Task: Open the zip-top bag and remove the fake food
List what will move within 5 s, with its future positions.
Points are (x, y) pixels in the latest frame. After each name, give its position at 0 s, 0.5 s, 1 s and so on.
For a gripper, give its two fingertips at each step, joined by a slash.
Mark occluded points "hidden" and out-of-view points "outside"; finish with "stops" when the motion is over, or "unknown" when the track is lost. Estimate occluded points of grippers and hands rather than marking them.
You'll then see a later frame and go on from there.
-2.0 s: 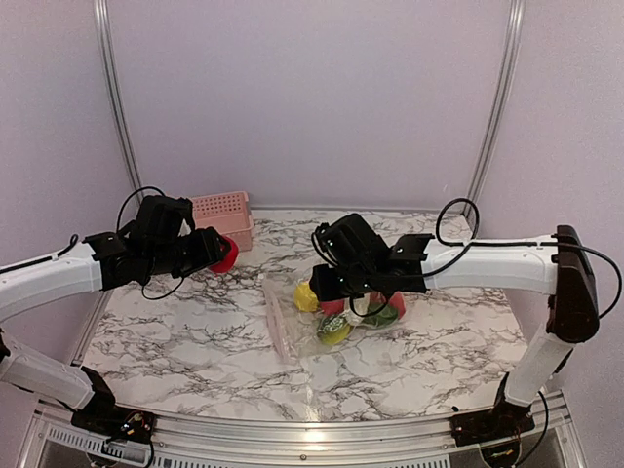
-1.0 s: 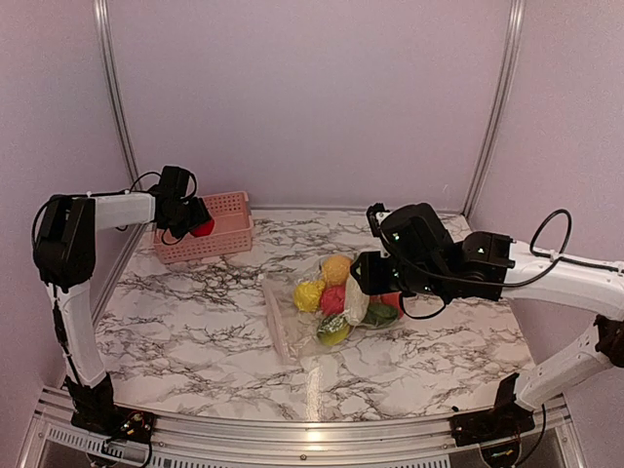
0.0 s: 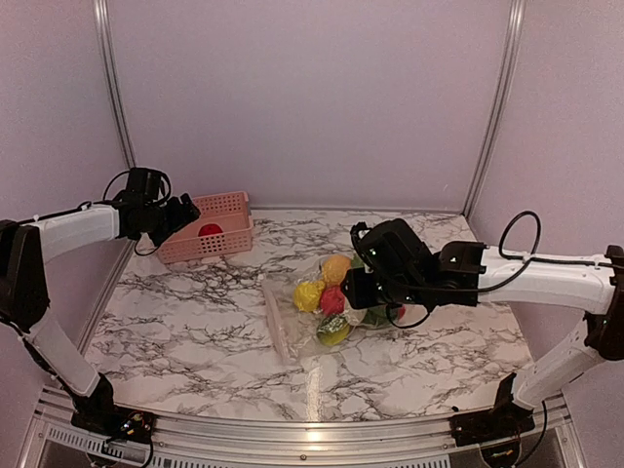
green-yellow toy citrus: (333, 330) (333, 330) (333, 330) (333, 330) (331, 330) (331, 331) (327, 330) (323, 330) (320, 330) (317, 330) (301, 334)
robot's left gripper: (172, 231)/(199, 212) (199, 278)/(225, 262) (250, 306)/(261, 301) (273, 325)/(278, 323) (284, 326)/(293, 323) (288, 333)/(296, 330) (292, 339)/(303, 335) (292, 337)/(308, 332) (293, 335)/(308, 330) stops
robot's right gripper: (341, 288)/(355, 286) (332, 304)/(344, 302) (335, 315)/(342, 313) (338, 316)/(342, 315) (336, 318)/(340, 317) (338, 322)/(343, 321) (346, 332)/(349, 332) (337, 333)/(346, 331) (330, 314)/(339, 313) (333, 323)/(339, 322) (321, 328)/(341, 323)

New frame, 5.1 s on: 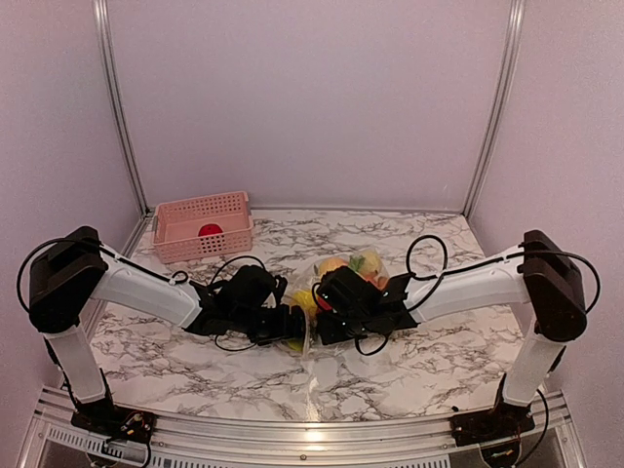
green-yellow toy citrus: (296, 334) (293, 334) (279, 314) (247, 270) (214, 226) (192, 213) (184, 221) (183, 238) (175, 237) (188, 234) (188, 234)
robot's left gripper: (288, 335)/(313, 329) (285, 335)/(307, 331) (265, 316)/(288, 311) (236, 302)/(259, 296) (198, 231)/(219, 220) (180, 218)/(199, 206) (171, 224)/(190, 214) (168, 224)/(193, 211) (167, 228)/(192, 213) (201, 275)/(225, 259) (243, 303)/(258, 292)
robot's right gripper: (318, 330)/(340, 325) (316, 333)/(339, 327) (316, 332)/(340, 326) (312, 318)/(339, 313) (311, 297)/(351, 290) (332, 284)/(373, 281) (338, 289)/(378, 286) (339, 291)/(379, 288) (336, 296)/(376, 292) (315, 294)/(351, 289) (308, 280)/(322, 279)

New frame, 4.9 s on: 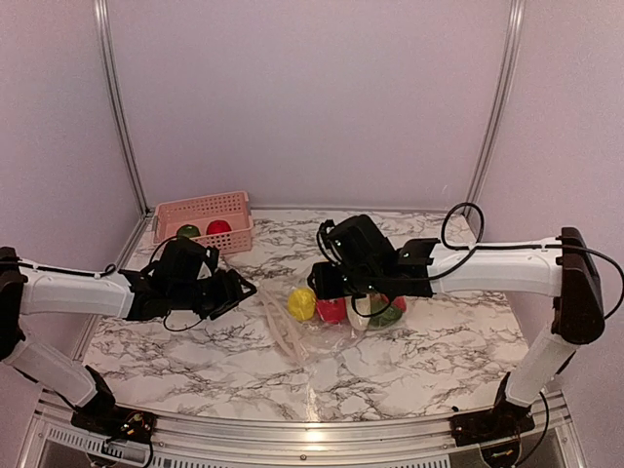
yellow toy lemon: (302, 304) (302, 304) (301, 304) (295, 306) (293, 306) (292, 309) (286, 315) (274, 326) (273, 328) (272, 328) (260, 329)
red toy apple: (331, 307) (331, 307) (331, 307) (331, 311) (331, 311) (331, 311) (333, 312) (336, 314) (337, 315) (336, 316) (328, 319)
clear zip-top bag: (330, 310) (330, 310) (330, 310) (330, 312) (331, 313) (331, 313) (331, 313) (331, 315) (331, 317) (330, 317) (322, 320)
robot's left gripper: (237, 301)/(255, 289) (263, 312)/(269, 308) (279, 319)/(283, 317) (278, 321)/(286, 316) (273, 320)/(284, 314) (274, 320)/(285, 314) (269, 323)/(288, 313) (261, 328)/(286, 319) (260, 330)/(285, 322) (261, 327)/(284, 322) (246, 327)/(271, 322)
robot's right gripper: (310, 281)/(326, 279) (307, 279)/(311, 278) (310, 287)/(312, 286) (305, 307)/(310, 306) (305, 298)/(315, 295) (298, 287)/(308, 285) (295, 299)/(307, 297) (287, 311)/(303, 307) (286, 314)/(306, 308) (286, 313)/(309, 307) (281, 315)/(306, 309)

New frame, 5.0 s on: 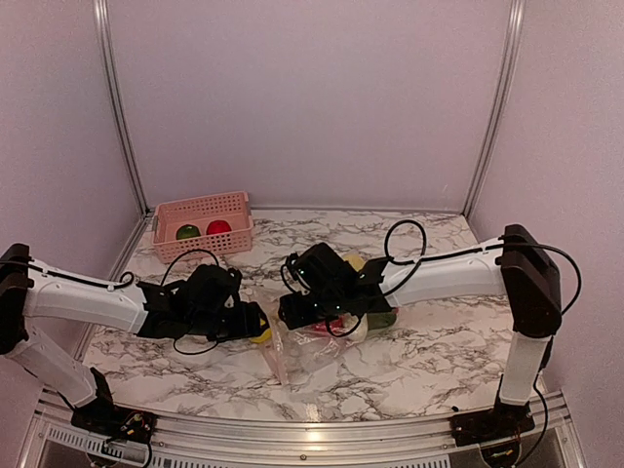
yellow toy lemon: (258, 329) (244, 342) (243, 347) (244, 349) (246, 350) (243, 348) (221, 333) (200, 266) (187, 211) (193, 213) (199, 228)
red toy apple: (328, 320) (314, 329) (313, 331) (312, 331) (312, 331) (312, 331) (312, 331) (310, 333) (299, 331) stops
clear zip-top bag: (322, 321) (311, 328) (310, 330) stops
white toy radish: (355, 317) (343, 327) (342, 329) (342, 329) (342, 329) (342, 329) (342, 329) (340, 330) (329, 336) stops
green-orange toy mango: (377, 315) (368, 323) stops
orange-red toy vegetable: (384, 300) (375, 306) (375, 306) (375, 306) hidden hidden hidden (375, 306) stops
robot's left gripper: (245, 327)/(269, 323) (231, 339)/(254, 335) (230, 347)/(254, 343) (231, 349)/(255, 346) (231, 351)/(257, 348) (232, 353)/(255, 350) (204, 347)/(228, 343) (179, 273)/(204, 264) (171, 219)/(193, 207) (179, 215)/(199, 205) (175, 219)/(204, 205)
robot's right gripper: (281, 315)/(306, 308) (279, 314)/(304, 308) (277, 315)/(303, 309) (276, 316)/(302, 309) (276, 316)/(303, 309) (276, 316)/(303, 310) (276, 316)/(304, 310) (280, 314)/(309, 306) (284, 296)/(315, 288) (301, 297)/(333, 290) (303, 298)/(336, 291)

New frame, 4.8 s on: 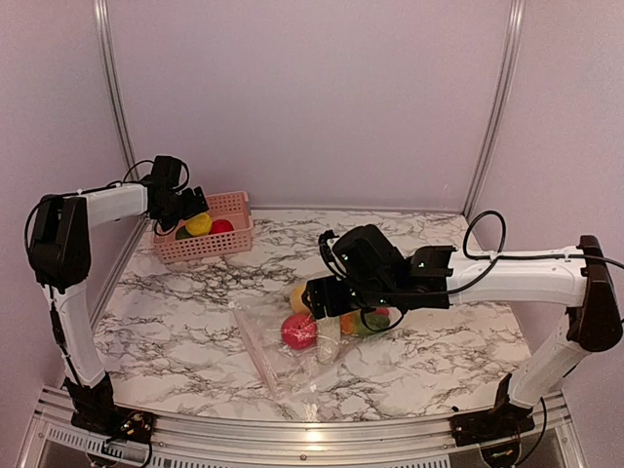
red toy apple: (299, 331) (299, 331) (299, 331) (299, 331) (299, 331) (298, 332) (295, 337) (291, 341) (288, 345) (286, 350) (284, 354)
clear zip-top bag: (308, 332) (308, 332) (308, 332) (308, 332) (308, 332) (309, 332) (311, 331) (314, 330) (316, 330) stops
robot's left gripper: (176, 221)/(204, 206) (167, 219)/(196, 202) (182, 281)/(205, 268) (213, 325)/(222, 320) (249, 344)/(254, 341) (258, 348)/(265, 344) (262, 348)/(273, 341) (263, 350)/(277, 342) (266, 346)/(281, 338) (270, 344)/(286, 335) (272, 349)/(296, 341)
robot's right gripper: (303, 299)/(336, 291) (305, 301)/(337, 293) (309, 306)/(336, 298) (306, 315)/(328, 309) (303, 307)/(316, 303) (309, 314)/(315, 312) (302, 322)/(316, 317) (299, 323)/(321, 315) (305, 321)/(317, 316) (303, 327)/(313, 323) (298, 338)/(311, 333)

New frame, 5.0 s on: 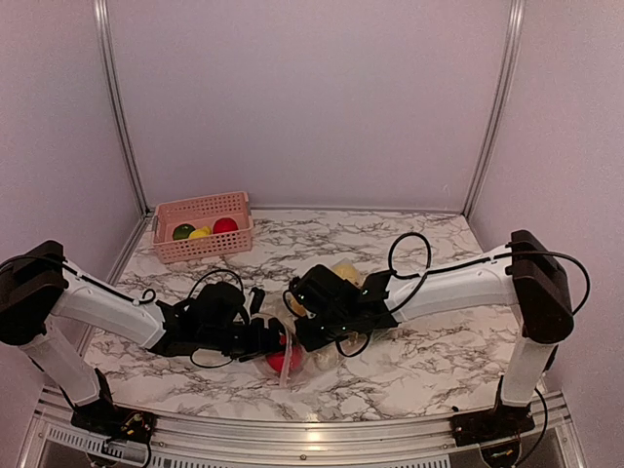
red toy apple: (284, 355) (276, 357) (265, 351) (245, 336) (229, 297) (212, 228) (205, 208) (206, 214) (218, 214) (227, 213) (225, 213)
clear zip-top bag: (321, 330) (322, 330) (320, 330) (315, 332) (311, 333) stops
robot's left gripper: (272, 349)/(296, 341) (267, 351)/(295, 349) (255, 344)/(283, 343) (229, 332)/(258, 330) (212, 282)/(241, 274) (195, 211)/(220, 199) (193, 211)/(215, 200) (191, 207)/(215, 193) (189, 210)/(216, 195) (184, 234)/(211, 215) (198, 300)/(225, 282)
robot's right gripper: (297, 338)/(310, 333) (293, 341)/(312, 333) (291, 340)/(313, 332) (291, 335)/(314, 326) (292, 313)/(318, 305) (311, 304)/(341, 296) (321, 298)/(355, 291) (324, 300)/(363, 291) (325, 300)/(365, 291) (329, 305)/(368, 296) (327, 310)/(356, 304)

